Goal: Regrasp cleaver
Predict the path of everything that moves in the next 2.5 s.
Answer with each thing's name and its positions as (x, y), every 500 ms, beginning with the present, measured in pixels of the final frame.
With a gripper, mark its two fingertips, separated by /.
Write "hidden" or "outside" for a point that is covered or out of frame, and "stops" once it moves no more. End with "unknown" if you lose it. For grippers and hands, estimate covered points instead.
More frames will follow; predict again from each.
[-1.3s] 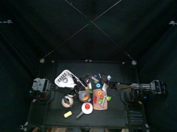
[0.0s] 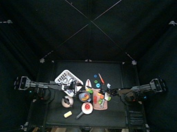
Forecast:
toy cleaver with pink handle: (93, 89) (91, 91) (88, 92) (87, 93) stops
left gripper: (83, 86)/(81, 86) (84, 88)/(82, 89) (86, 91)/(83, 92) stops
right gripper: (97, 91)/(98, 90) (95, 93)/(96, 91) (93, 94)/(94, 93) (92, 95)/(93, 93) stops

